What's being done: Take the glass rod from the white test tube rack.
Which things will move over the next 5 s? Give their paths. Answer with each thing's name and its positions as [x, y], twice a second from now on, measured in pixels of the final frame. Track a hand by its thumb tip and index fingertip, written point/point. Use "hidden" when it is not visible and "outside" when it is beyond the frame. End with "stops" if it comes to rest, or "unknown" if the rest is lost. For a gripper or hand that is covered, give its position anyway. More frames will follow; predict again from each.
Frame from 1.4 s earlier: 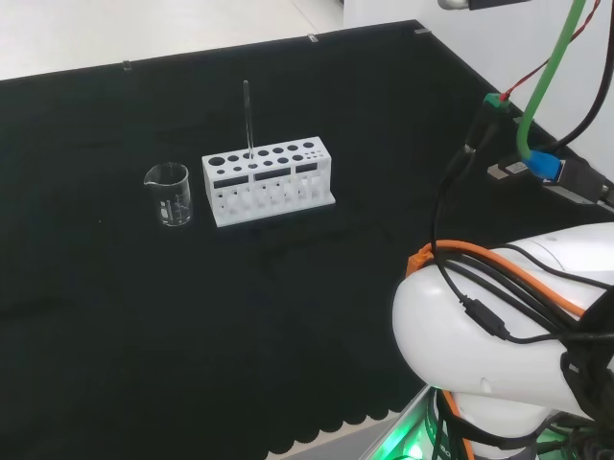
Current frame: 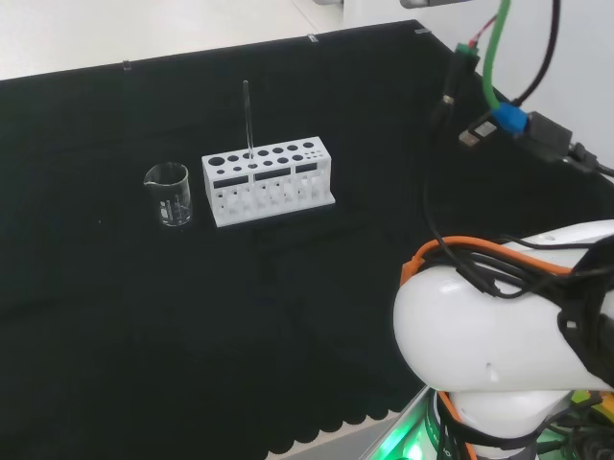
five-fingered robot hand: outside outside outside [261, 53]/[286, 23] [251, 62]/[274, 33] [244, 69]/[265, 42] [248, 70]/[270, 46] [242, 81]/[260, 60] [236, 90]/[251, 73] [237, 95]/[250, 80] [239, 99]/[252, 82]

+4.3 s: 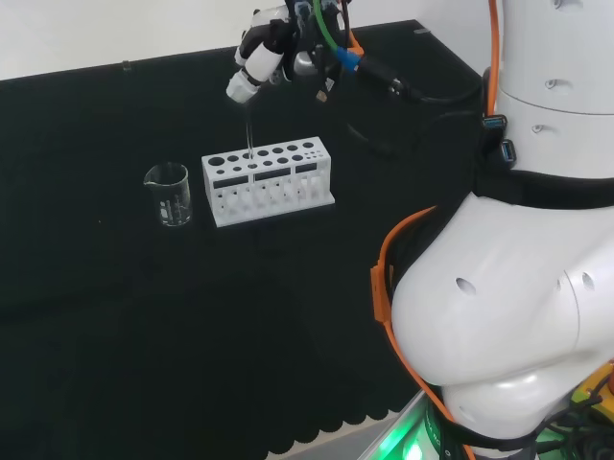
five-fingered robot hand: [236, 94]/[249, 79] [238, 98]/[251, 81] [240, 101]/[253, 83] [242, 106]/[255, 89] [248, 110]/[250, 95] [245, 109]/[243, 97] [249, 108]/[244, 99] [248, 107]/[243, 100] [245, 109]/[239, 101] [246, 99]/[240, 91] [251, 102]/[243, 94]

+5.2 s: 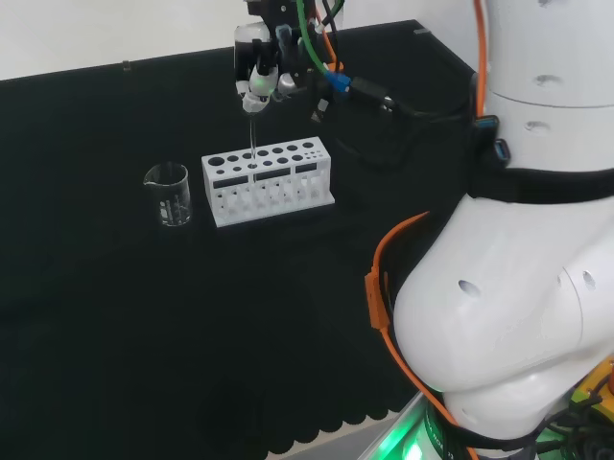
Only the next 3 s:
clear glass rod: [253, 143] [255, 143] [254, 141] [253, 129] [254, 119] [250, 99] [242, 83]
five-fingered robot hand: [253, 106]/[246, 98] [255, 118]/[250, 108] [255, 111]/[250, 103] [254, 97]/[248, 89] [255, 85]/[250, 78] [250, 63]/[245, 56] [243, 49]/[237, 40]

